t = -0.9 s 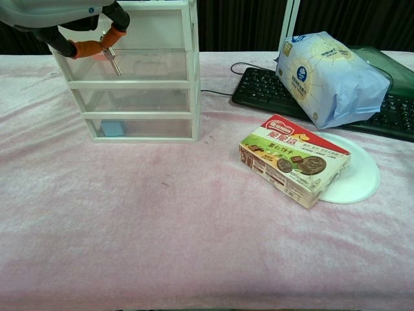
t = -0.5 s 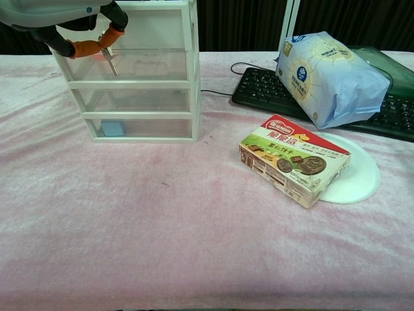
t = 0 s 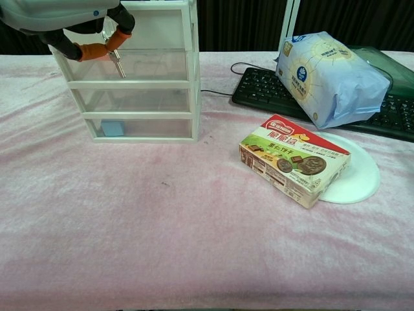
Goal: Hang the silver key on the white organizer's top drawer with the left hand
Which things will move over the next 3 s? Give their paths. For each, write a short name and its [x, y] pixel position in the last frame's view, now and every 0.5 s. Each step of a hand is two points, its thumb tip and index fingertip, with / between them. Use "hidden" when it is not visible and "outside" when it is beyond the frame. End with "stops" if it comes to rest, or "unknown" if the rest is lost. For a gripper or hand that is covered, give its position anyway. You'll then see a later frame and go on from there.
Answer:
orange-tipped robot hand: [107, 49]/[108, 47] [104, 49]/[105, 47] [103, 50]/[104, 48] [103, 50]/[104, 50] [94, 65]/[99, 52] [89, 66]/[114, 37] [79, 58]/[114, 12]

